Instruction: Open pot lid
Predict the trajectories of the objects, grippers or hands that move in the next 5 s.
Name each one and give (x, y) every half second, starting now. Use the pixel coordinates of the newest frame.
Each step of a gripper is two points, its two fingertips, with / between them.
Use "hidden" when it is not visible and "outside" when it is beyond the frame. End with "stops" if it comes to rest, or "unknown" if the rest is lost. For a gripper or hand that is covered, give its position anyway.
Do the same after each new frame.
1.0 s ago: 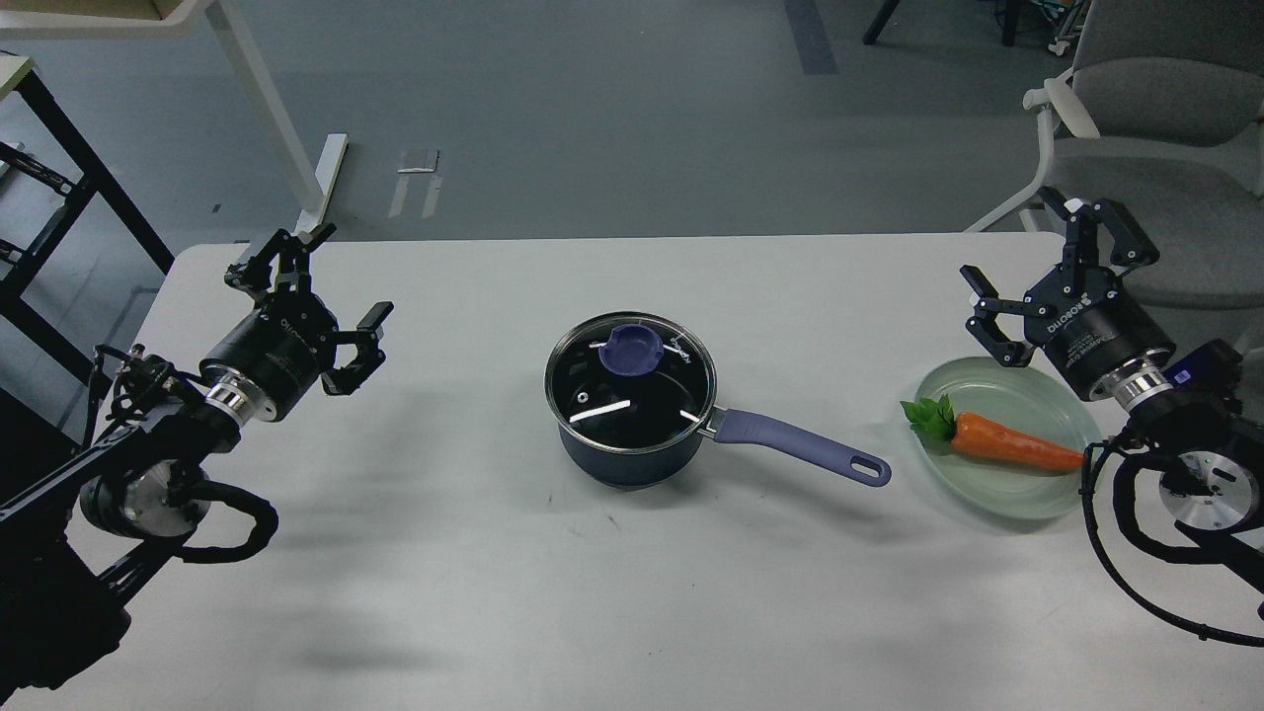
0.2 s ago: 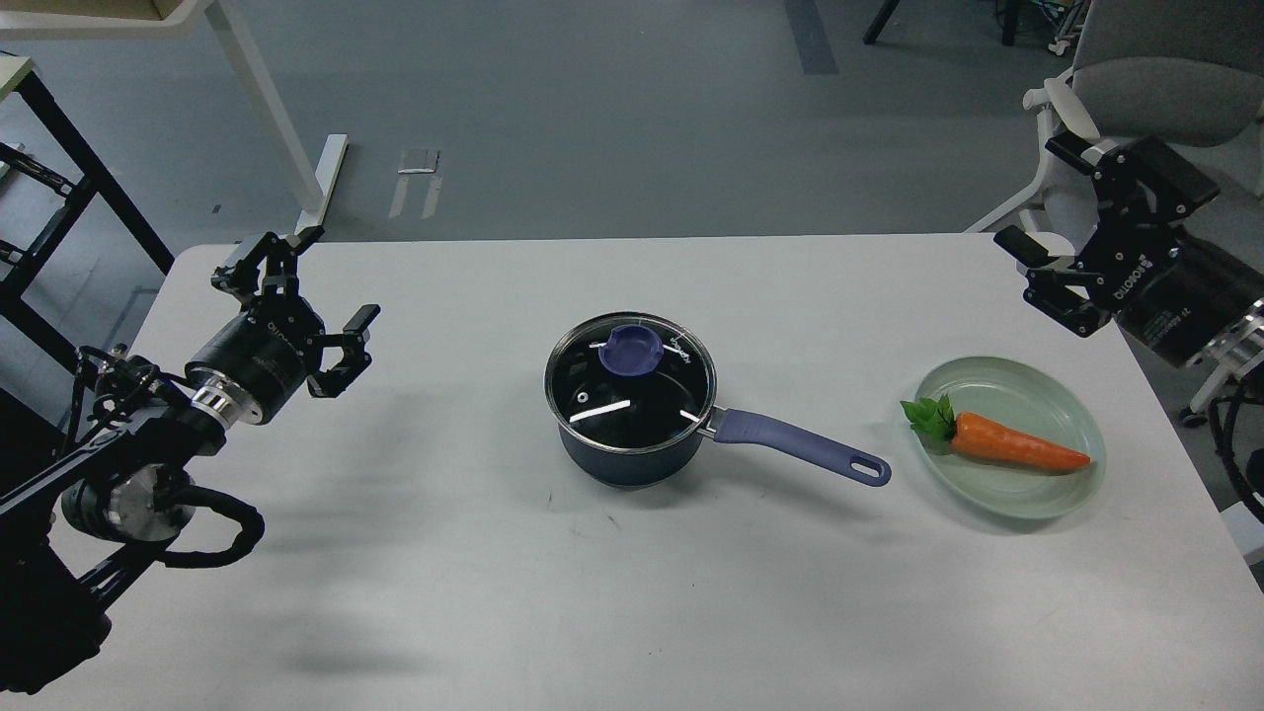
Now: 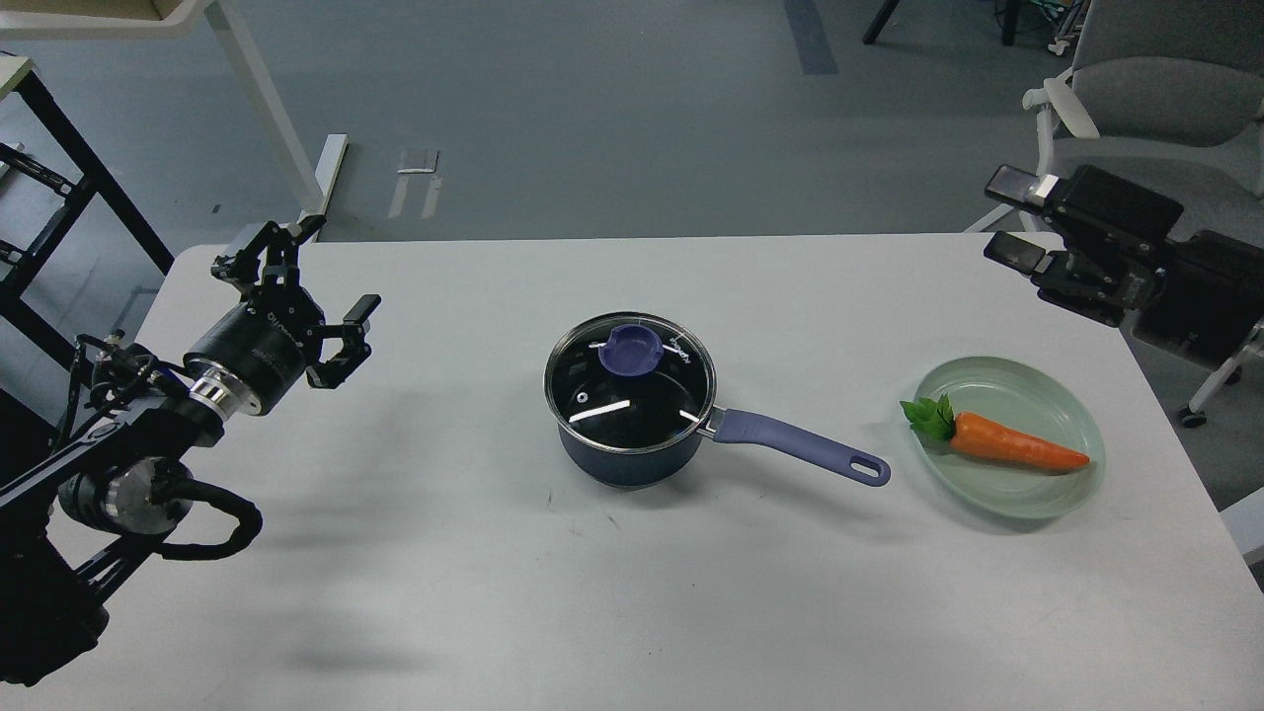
robot's left gripper: (312, 220)/(365, 292) (300, 204)/(354, 277) (317, 199)/(369, 274) (340, 194)/(390, 270) (420, 167)/(452, 243) (476, 155)/(491, 226) (619, 233)/(578, 244) (705, 346)/(665, 274) (687, 373)/(649, 304) (668, 388)/(633, 328) (677, 365)/(657, 333)
robot's right gripper: (993, 179)/(987, 240) (840, 389)/(882, 349) (779, 450)/(812, 393) (780, 469)/(809, 415) (784, 477)/(803, 438) (787, 475)/(799, 453) stops

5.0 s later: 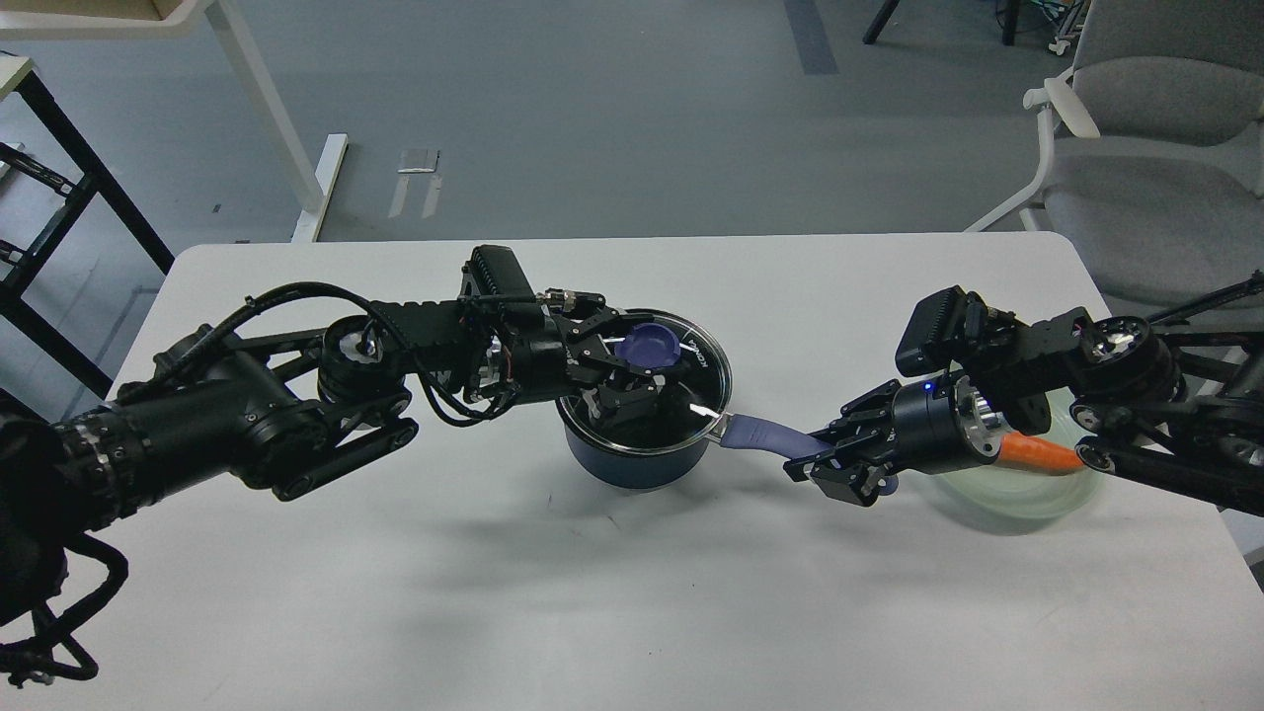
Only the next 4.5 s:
glass lid with blue knob: (646, 377) (544, 388) (399, 418) (338, 455) (318, 473) (332, 478) stops
robot's left gripper: (676, 366)/(656, 334) (596, 299)/(576, 263) (430, 387)/(408, 354) (363, 437)/(338, 406) (341, 465)/(307, 426) (351, 478)/(303, 422) (333, 295)/(290, 317) (266, 153)/(281, 228) (241, 116)/(290, 201) (257, 127)/(309, 210)
robot's right gripper: (791, 473)/(803, 450) (793, 472)/(805, 449) (794, 472)/(805, 450) (793, 472)/(805, 450) (796, 471)/(808, 448) (797, 471)/(809, 448) (795, 477)/(814, 441) (815, 443)/(851, 388) (921, 110)/(946, 151) (1078, 53)/(1026, 144)

